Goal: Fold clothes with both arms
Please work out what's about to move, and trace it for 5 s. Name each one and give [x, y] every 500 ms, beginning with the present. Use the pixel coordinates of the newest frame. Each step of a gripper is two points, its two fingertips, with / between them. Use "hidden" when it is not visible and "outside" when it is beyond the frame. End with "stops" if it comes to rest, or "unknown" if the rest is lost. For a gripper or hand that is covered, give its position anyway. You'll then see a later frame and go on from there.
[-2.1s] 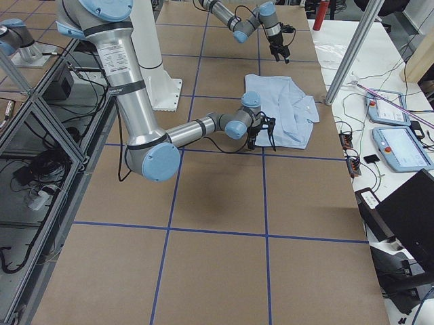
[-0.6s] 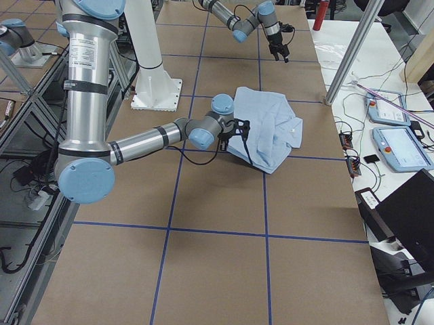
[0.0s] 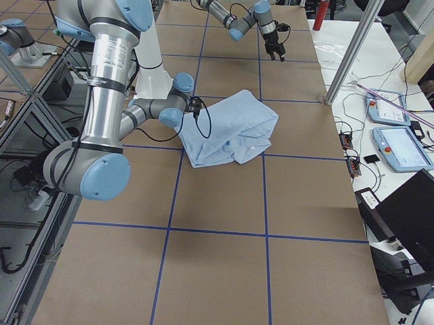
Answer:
light blue shirt: [229, 129] [208, 129] [207, 129] [207, 129] [208, 129] [208, 129] [209, 129] [216, 126] [234, 116] [247, 109] [250, 107]
robot's left gripper: [274, 61]/[283, 62] [272, 61]/[280, 62] [256, 67]/[263, 69] [239, 82]/[246, 85] [232, 91]/[238, 96] [231, 93]/[236, 97] [232, 95]/[235, 97] [240, 87]/[240, 87] [262, 78]/[262, 78] [285, 80]/[285, 80] [292, 82]/[293, 82]
robot's right gripper: [174, 121]/[174, 121] [153, 116]/[153, 117] [179, 100]/[176, 112] [214, 94]/[213, 111] [226, 96]/[228, 113] [228, 97]/[229, 113] [228, 97]/[230, 113] [234, 102]/[234, 118] [238, 101]/[239, 118] [240, 95]/[240, 111] [239, 95]/[240, 111]

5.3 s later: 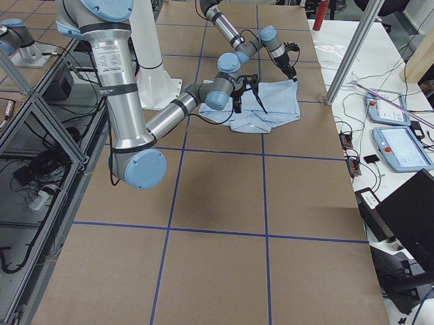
robot's left gripper: [292, 80]/[295, 81] [282, 69]/[287, 71] [271, 57]/[275, 60] [269, 56]/[273, 59] [269, 57]/[273, 60] [269, 57]/[273, 60] [269, 58]/[273, 60] [269, 58]/[273, 61] [268, 58]/[272, 61] [248, 67]/[253, 70] [219, 73]/[224, 77]
robot's right gripper: [239, 95]/[240, 111] [235, 91]/[236, 105] [227, 91]/[230, 103] [218, 96]/[222, 106] [216, 100]/[220, 109] [215, 105]/[220, 114] [220, 113]/[226, 121] [215, 129]/[222, 138] [216, 122]/[223, 132] [218, 110]/[224, 122] [217, 107]/[221, 119]

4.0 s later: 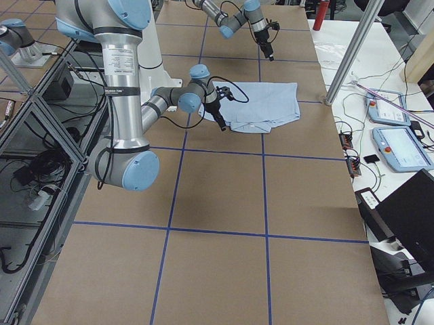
robot's left gripper: [267, 59]/[271, 62] [245, 68]/[250, 71] [217, 74]/[222, 78] [207, 78]/[211, 84] [205, 81]/[209, 87] [205, 84]/[207, 87] [208, 84]/[209, 85] [211, 82]/[211, 82] stops
robot's right gripper: [217, 120]/[224, 130] [218, 110]/[224, 121] [217, 106]/[221, 119] [217, 103]/[221, 116] [218, 100]/[221, 113] [218, 99]/[221, 113] [218, 100]/[222, 113] [216, 100]/[217, 114] [206, 100]/[201, 112] [206, 102]/[197, 112] [208, 106]/[199, 115]

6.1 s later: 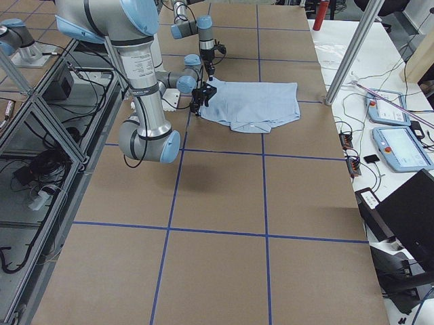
light blue shirt: [251, 106] [251, 106] [251, 106] [251, 105] [252, 105] [243, 103] [233, 100] [230, 100] stops
robot's left gripper: [211, 81]/[211, 81] [211, 81]/[211, 81] [211, 81]/[211, 81] [211, 81]/[211, 81] [211, 80]/[211, 80] [206, 75]/[206, 76] [193, 64]/[193, 64] [184, 56]/[184, 56] [198, 57]/[198, 57] [221, 55]/[221, 55] [239, 60]/[239, 60]
robot's right gripper: [206, 107]/[198, 116] [205, 107]/[197, 116] [205, 109]/[199, 115] [204, 111]/[203, 111] [204, 107]/[203, 107] [201, 99]/[201, 99] [189, 87]/[189, 87] [178, 79]/[178, 79] [197, 83]/[197, 83] [217, 84]/[217, 84] [235, 85]/[234, 85]

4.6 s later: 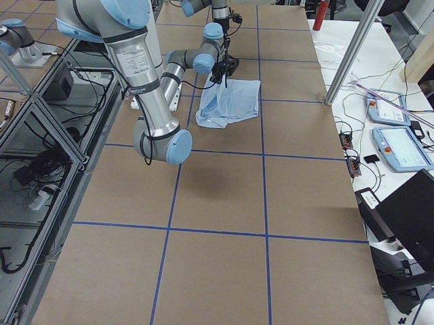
light blue shirt: [226, 100] [229, 100] [233, 100] [236, 100] stops
robot's left gripper: [225, 55]/[225, 56] [242, 61]/[243, 62] [252, 65]/[252, 65] [255, 66]/[255, 66] [257, 70]/[257, 70] [257, 69]/[260, 70] [259, 60]/[267, 63] [261, 44]/[265, 48] [263, 20]/[263, 26] outside/[261, 3] outside
robot's right gripper: [220, 84]/[220, 84] [238, 85]/[238, 86] [250, 89]/[250, 89] [256, 92]/[256, 93] [257, 91]/[257, 91] [261, 90]/[258, 97] [265, 87]/[260, 98] [272, 97]/[270, 109] [275, 120]/[278, 134] [266, 157]/[273, 175] [250, 181]/[257, 203]

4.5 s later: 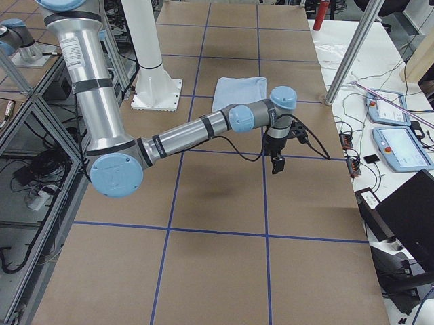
robot's left gripper: outside/[261, 4] outside outside/[247, 1] outside outside stops
robot's right gripper: [267, 155]/[274, 172] [251, 180]/[258, 202] [244, 193]/[248, 216] [242, 199]/[246, 222] [242, 200]/[245, 223] [241, 202]/[244, 226] [240, 208]/[241, 232] [239, 213]/[239, 238] [241, 213]/[239, 237] stops

